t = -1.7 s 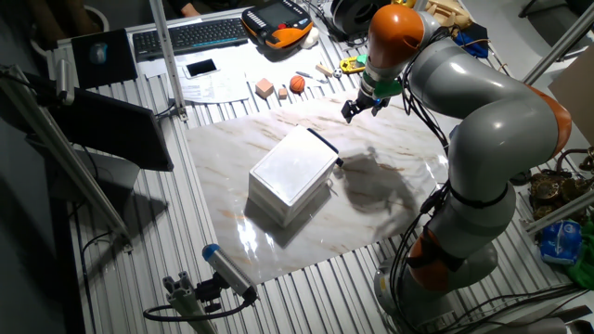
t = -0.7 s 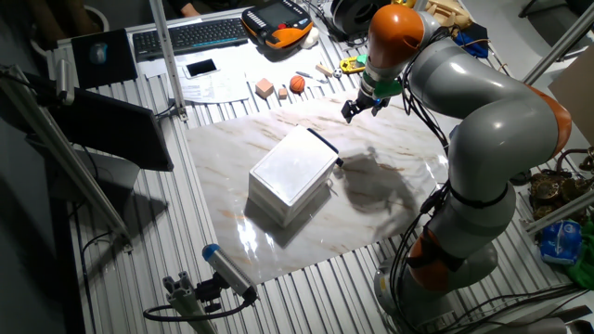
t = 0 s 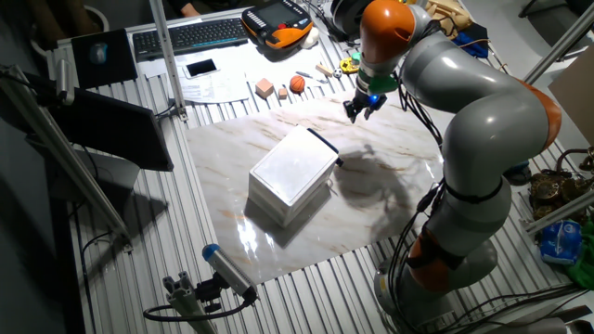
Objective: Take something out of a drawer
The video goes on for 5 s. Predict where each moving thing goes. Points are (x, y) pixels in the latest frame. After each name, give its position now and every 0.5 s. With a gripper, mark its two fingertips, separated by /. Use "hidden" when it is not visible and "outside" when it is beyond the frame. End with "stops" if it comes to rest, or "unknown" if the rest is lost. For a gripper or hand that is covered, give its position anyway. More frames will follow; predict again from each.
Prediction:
gripper: (351, 121)/(365, 118) (353, 120)/(357, 119) (351, 121)/(351, 121) (343, 123)/(343, 123) (335, 128)/(335, 128) (329, 133)/(329, 133) stops

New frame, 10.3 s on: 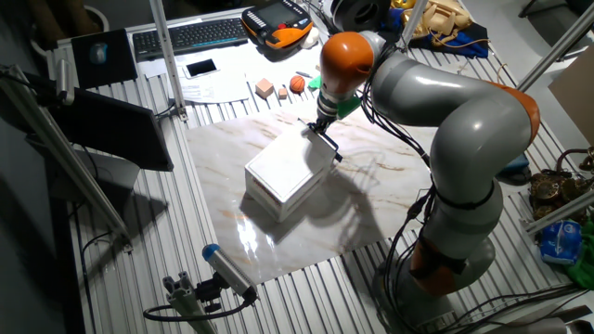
white drawer with dark handle: (299, 161) (297, 159) (298, 159) (298, 158) (301, 157) (301, 156) (303, 155) (306, 153) (308, 152) stops
gripper: (320, 132)/(322, 131) (319, 131)/(321, 130) (319, 132)/(320, 131) (320, 131)/(322, 130) (322, 131)/(323, 131) (322, 130)/(324, 129) (324, 129)/(326, 128) (326, 128)/(327, 127) (329, 126)/(330, 125) stops

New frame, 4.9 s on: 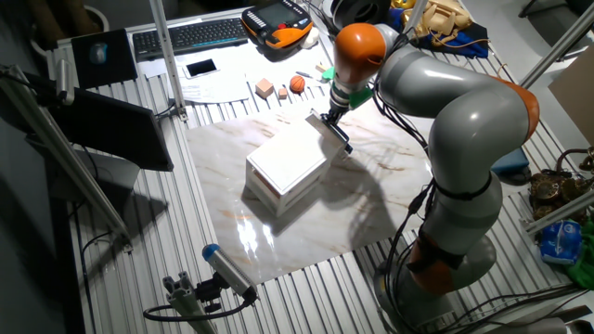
white drawer with dark handle: (311, 149) (313, 148) (315, 148) (315, 148) (315, 148) (315, 148) (315, 148) (315, 147) (317, 146) (319, 144) (322, 142)
gripper: (332, 124)/(333, 123) (334, 123)/(335, 122) (336, 122)/(337, 121) (336, 122)/(337, 121) (336, 122)/(337, 121) (336, 122)/(337, 121) (336, 122)/(338, 121) (336, 122)/(337, 121) (337, 120)/(339, 119) (340, 119)/(341, 118) (343, 117)/(344, 116)

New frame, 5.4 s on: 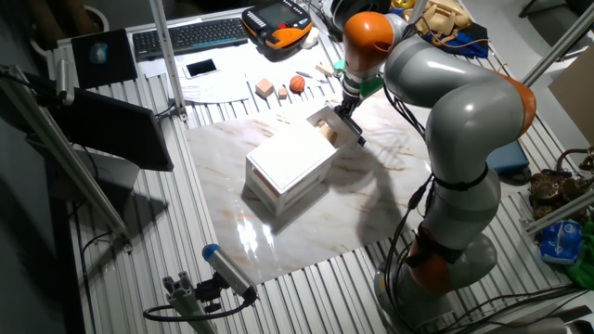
gripper: (345, 117)/(346, 116) (347, 116)/(348, 115) (349, 114)/(351, 113) (351, 113)/(353, 112) (348, 114)/(356, 109) (346, 108)/(360, 101) (345, 105)/(358, 101) (343, 108)/(347, 107) (344, 115)/(344, 115) (342, 124)/(342, 124) (335, 118)/(335, 118)

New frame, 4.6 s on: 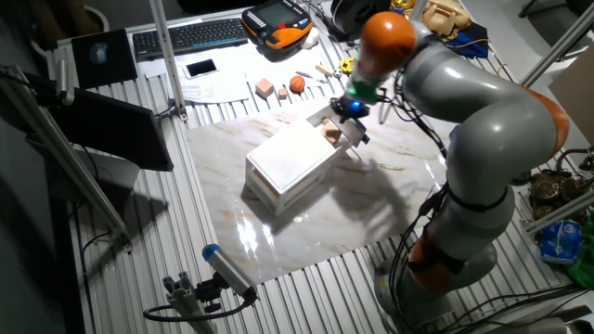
gripper: (341, 122)/(341, 122) (334, 118)/(334, 118) (332, 120)/(334, 122) (326, 119)/(338, 127) (322, 118)/(343, 131) (322, 123)/(343, 136) (320, 124)/(342, 136) (319, 124)/(340, 136) (320, 128)/(336, 138) stops

